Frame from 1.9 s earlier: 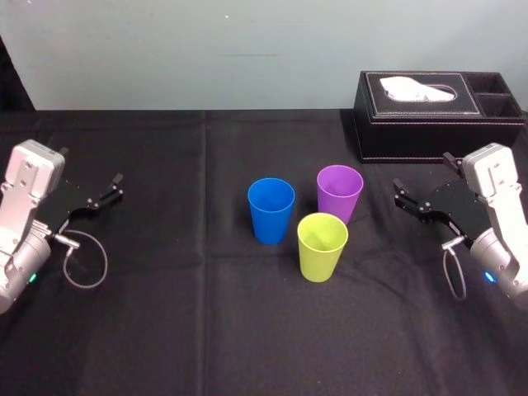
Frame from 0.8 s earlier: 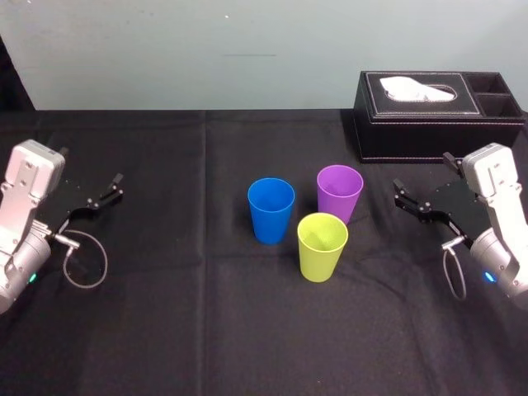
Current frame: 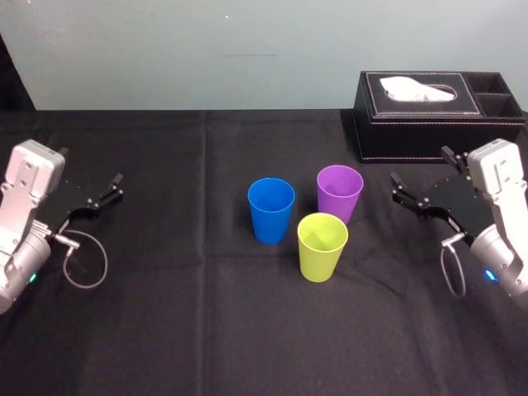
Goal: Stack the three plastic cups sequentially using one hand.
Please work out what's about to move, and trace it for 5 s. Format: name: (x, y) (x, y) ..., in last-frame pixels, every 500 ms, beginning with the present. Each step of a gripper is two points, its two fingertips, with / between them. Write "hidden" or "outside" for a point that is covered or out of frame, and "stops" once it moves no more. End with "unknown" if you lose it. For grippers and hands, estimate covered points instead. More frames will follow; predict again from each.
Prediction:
lime green plastic cup: (322, 246) (322, 246) (322, 246) (322, 246) (322, 246) (322, 246) (322, 246) (322, 246) (322, 239) (323, 195) (302, 162)
robot's right gripper: (394, 175)/(441, 152) (386, 207)/(432, 180) (363, 262)/(404, 231) (325, 267)/(364, 235) (307, 263)/(346, 232) (300, 258)/(339, 229) (294, 252)/(332, 224) (295, 251)/(331, 225) (298, 248)/(326, 227) (298, 200)/(328, 175) (278, 166)/(307, 139)

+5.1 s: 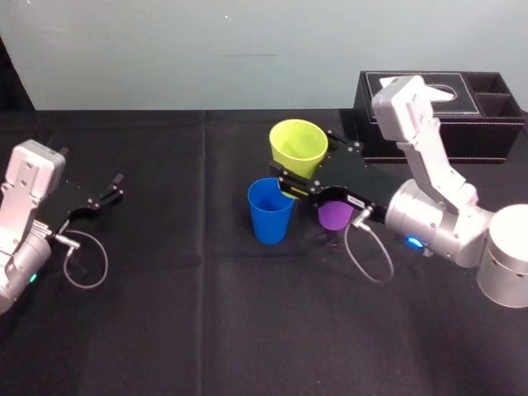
lime green plastic cup: (297, 156) (278, 156) (269, 161) (268, 168) (268, 175) (268, 183) (270, 196) (271, 204) stops
robot's right gripper: (271, 164)/(301, 137) (252, 163)/(280, 138) (245, 168)/(272, 144) (244, 175)/(271, 151) (245, 179)/(272, 156) (242, 182)/(276, 152) (248, 176)/(286, 144) (290, 193)/(330, 159) (337, 235)/(378, 208) (333, 228)/(375, 206) (325, 216)/(367, 198)

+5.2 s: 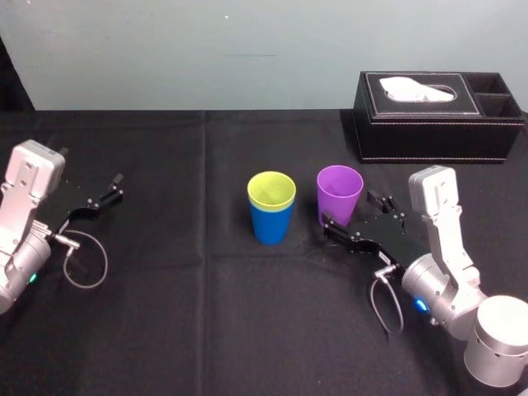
purple plastic cup: (338, 196) (338, 196) (339, 196) (342, 191) (344, 171) (333, 137) (291, 130) (276, 140) (273, 150) (270, 161) (269, 168)
robot's right gripper: (324, 213)/(367, 195) (319, 200)/(361, 183) (315, 198)/(356, 181) (320, 196)/(351, 183) (327, 174)/(359, 157) (312, 139)/(343, 121) (265, 137)/(295, 115) (253, 149)/(282, 127) (250, 161)/(278, 139) (249, 168)/(277, 147) (246, 176)/(274, 156)

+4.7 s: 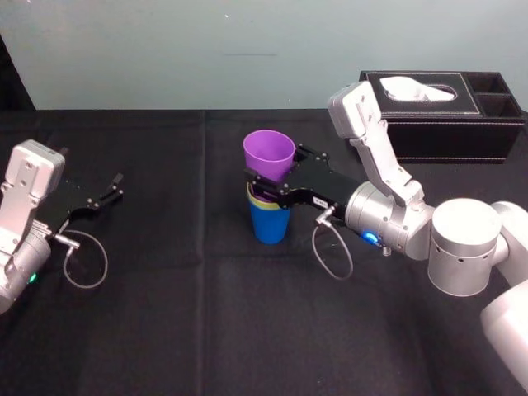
purple plastic cup: (269, 165) (269, 170) (269, 174) (271, 194) stops
robot's right gripper: (247, 172)/(275, 151) (248, 180)/(275, 159) (248, 181)/(276, 160) (245, 184)/(283, 155) (289, 152)/(334, 133) (333, 177)/(379, 164) (339, 204)/(384, 192) stops

